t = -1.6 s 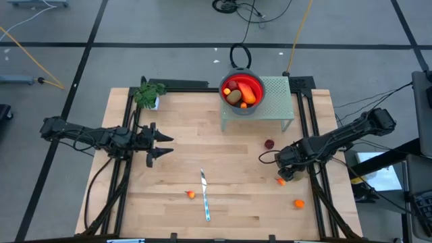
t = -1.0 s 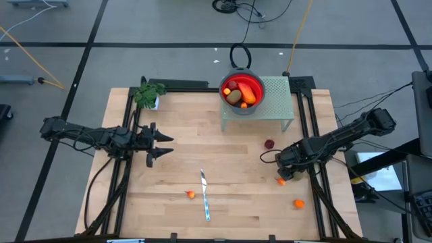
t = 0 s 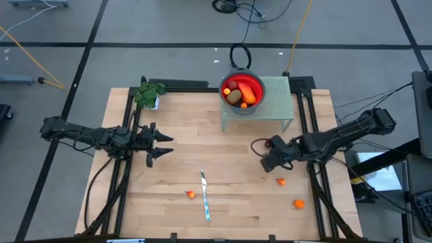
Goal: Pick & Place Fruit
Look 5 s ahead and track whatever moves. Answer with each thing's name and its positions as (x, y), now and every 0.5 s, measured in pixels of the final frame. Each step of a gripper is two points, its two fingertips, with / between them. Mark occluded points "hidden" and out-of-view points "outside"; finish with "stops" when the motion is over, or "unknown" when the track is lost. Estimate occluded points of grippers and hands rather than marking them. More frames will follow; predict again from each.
brown kiwi: hidden hidden (241, 150) (245, 150) (250, 150) (259, 125) (271, 94) (278, 70) (265, 67) (251, 73) (246, 84)
robot's right gripper: (264, 162)/(271, 158) (238, 156)/(240, 150) (242, 156)/(239, 147) (257, 169)/(251, 155) (257, 167)/(252, 152) (247, 120)/(250, 113) (264, 88)/(275, 86) (273, 70)/(285, 67) (259, 67)/(271, 62) (246, 75)/(254, 70) (240, 88)/(247, 84)

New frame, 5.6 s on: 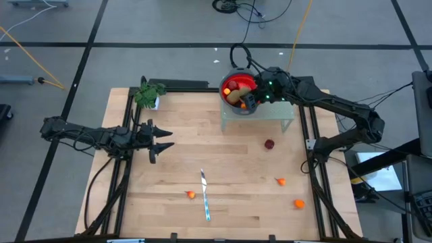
robot's right gripper: (241, 97)/(247, 93) (241, 98)/(247, 93) (240, 99)/(247, 93) (241, 94)/(248, 88) (250, 108)/(253, 104) (255, 128)/(255, 128) (265, 143)/(265, 143) (270, 145)/(271, 145) (270, 145)/(274, 143) (267, 147)/(277, 144) (268, 151)/(280, 146)

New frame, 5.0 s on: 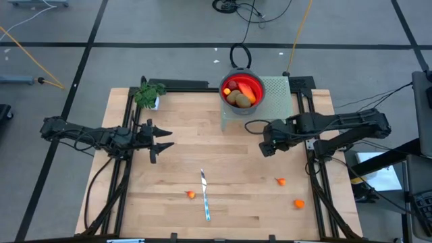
robot's right gripper: (268, 151)/(280, 146) (272, 154)/(286, 153) (270, 147)/(284, 149) (269, 143)/(282, 146) (268, 139)/(280, 143) (266, 140)/(279, 144) (264, 139)/(277, 142) (265, 139)/(277, 143) (267, 139)/(278, 143) (269, 140)/(276, 142) (258, 154)/(265, 154)

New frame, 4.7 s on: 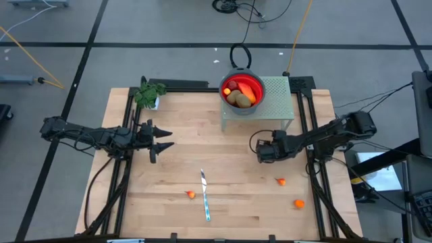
dark red pomegranate: hidden hidden (250, 146) (251, 138) (255, 134) (258, 130) (266, 118) (277, 116) (288, 125) (279, 114) (261, 97)
robot's right gripper: (268, 146)/(275, 148) (251, 156)/(256, 154) (244, 146)/(246, 143) (248, 136)/(247, 130) (249, 137)/(250, 127) (251, 134)/(254, 123) (257, 121)/(261, 110) (276, 114)/(273, 105) (297, 130)/(289, 119) (281, 119)/(275, 109) (255, 95)/(257, 89)

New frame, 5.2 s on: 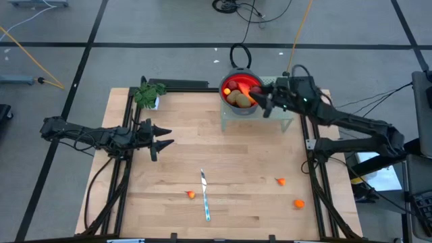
dark red pomegranate: (256, 92) (250, 85) (246, 84) (246, 82) (245, 80) hidden (256, 89) stops
robot's right gripper: (249, 91)/(252, 86) (242, 86)/(247, 80) (239, 86)/(243, 80) (239, 83)/(243, 78) (238, 82)/(243, 75) (238, 79)/(243, 71) (241, 92)/(243, 87) (241, 111)/(241, 111) (245, 130)/(245, 130) (251, 156)/(251, 155) (265, 176)/(265, 176)

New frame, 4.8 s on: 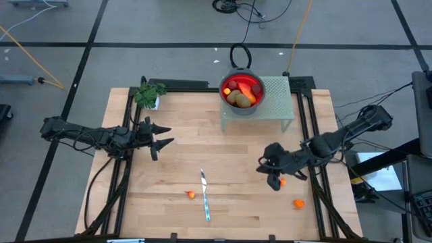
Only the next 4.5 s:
robot's right gripper: (257, 169)/(257, 169) (279, 175)/(279, 175) (288, 178)/(288, 178) (287, 181)/(290, 174) (286, 187)/(291, 177) (284, 185)/(290, 176) (281, 186)/(287, 177) (279, 187)/(284, 179) (280, 186)/(284, 180) (278, 187)/(281, 183)

